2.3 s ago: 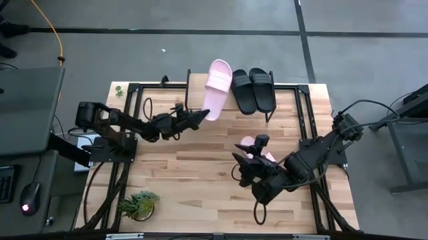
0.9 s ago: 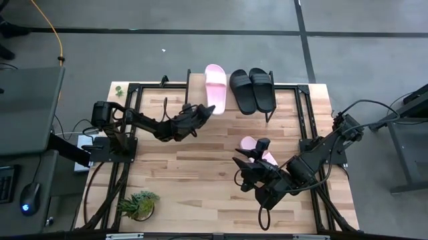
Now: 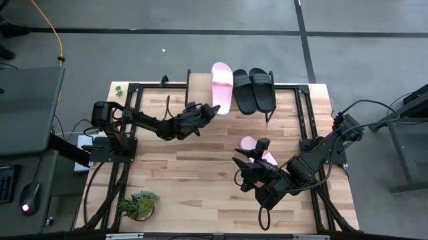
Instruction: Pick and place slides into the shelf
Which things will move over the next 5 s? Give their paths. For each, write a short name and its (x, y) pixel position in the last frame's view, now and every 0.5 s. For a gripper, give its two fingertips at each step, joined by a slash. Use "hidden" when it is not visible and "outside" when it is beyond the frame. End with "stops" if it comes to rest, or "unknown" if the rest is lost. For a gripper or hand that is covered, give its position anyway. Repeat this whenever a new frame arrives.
robot's left gripper: (218, 107)/(219, 106) (218, 108)/(219, 107) (218, 108)/(219, 107) (217, 107)/(218, 107) (220, 106)/(221, 106) (220, 108)/(221, 107) (219, 109)/(223, 107) (220, 111)/(226, 110) (222, 115)/(228, 116) (228, 123)/(232, 128) (230, 146)/(230, 153)

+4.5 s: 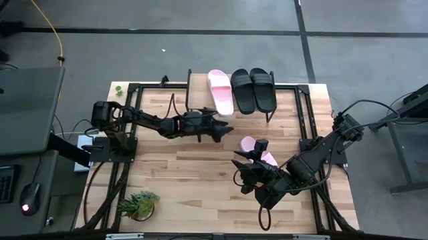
pink slide sandal: (261, 160) (261, 160) (261, 160) (261, 160) (261, 160) (261, 160) (261, 160) (261, 160) (259, 157) (257, 155) (255, 153)
robot's left gripper: (228, 123)/(232, 128) (230, 146)/(230, 153) (226, 162)/(224, 170) stops
robot's right gripper: (232, 160)/(234, 152) (233, 160)/(235, 152) (245, 155)/(248, 148) (248, 161)/(250, 154) (253, 175)/(255, 169) (264, 170)/(267, 165) (265, 181)/(268, 176) (270, 172)/(273, 167) (267, 166)/(270, 161) (265, 163)/(267, 160) (266, 162)/(266, 162)

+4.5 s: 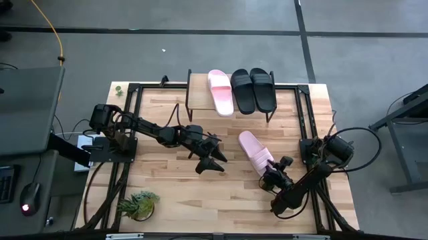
pink slide sandal: (257, 155) (255, 153) (252, 151) (249, 149) (247, 150) (243, 156) (235, 165) (227, 166) (224, 168) stops
robot's left gripper: (226, 162)/(223, 171) (226, 164)/(222, 172) (222, 169)/(215, 177) (212, 166)/(202, 176) (204, 156)/(197, 168) (203, 154)/(195, 166) (204, 141)/(200, 154) (203, 156)/(198, 170) (203, 156)/(198, 170) (203, 157)/(198, 170) (201, 162)/(200, 165)
robot's right gripper: (265, 163)/(267, 160) (266, 162)/(266, 162) (266, 158)/(266, 158) (267, 152)/(267, 151) (266, 150)/(266, 150) (264, 154)/(264, 154) (254, 160)/(254, 160) (246, 158)/(246, 158) (242, 162)/(242, 162) stops

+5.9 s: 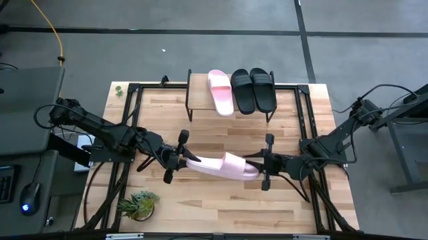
pink slide sandal: (223, 167) (223, 163) (223, 156) (218, 139) (210, 119) (202, 106) (197, 96) (197, 88) (199, 88) (201, 89) (203, 91)
robot's left gripper: (200, 162)/(199, 165) (200, 159)/(199, 162) (200, 154)/(199, 156) (199, 142)/(199, 145) (189, 129)/(190, 131) (183, 120)/(184, 122) (184, 111)/(185, 113) (186, 107)/(188, 109) (191, 106)/(193, 108) (192, 106)/(194, 108) (195, 109)/(196, 111)
robot's right gripper: (242, 159)/(242, 157) (243, 156)/(244, 150) (248, 151)/(249, 145) (253, 147)/(255, 141) stops

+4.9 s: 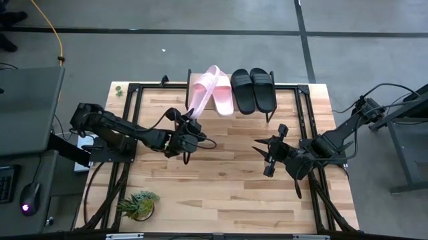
robot's left gripper: (194, 108)/(196, 110) (193, 108)/(194, 109) (192, 106)/(193, 107) (191, 105)/(192, 106) (193, 107)/(194, 108) (203, 109)/(204, 110) (198, 106)/(199, 107) (196, 104)/(196, 106) (194, 103)/(195, 105) (194, 104)/(197, 108) (199, 109)/(205, 117)

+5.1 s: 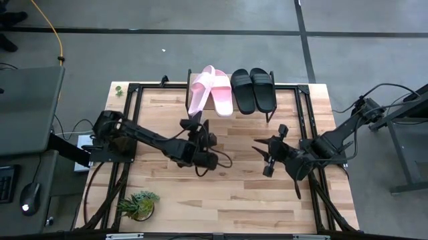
robot's left gripper: (201, 111)/(207, 118) (192, 103)/(196, 109) (176, 101)/(177, 101) stops
robot's right gripper: (251, 147)/(253, 141) (249, 129)/(252, 124) (239, 109)/(241, 105) (228, 98)/(230, 94) (216, 96)/(218, 93) (213, 91)/(214, 88) (209, 87)/(211, 84) (206, 89)/(208, 85) (207, 87)/(209, 84) (207, 88)/(209, 85) (209, 84)/(211, 81)

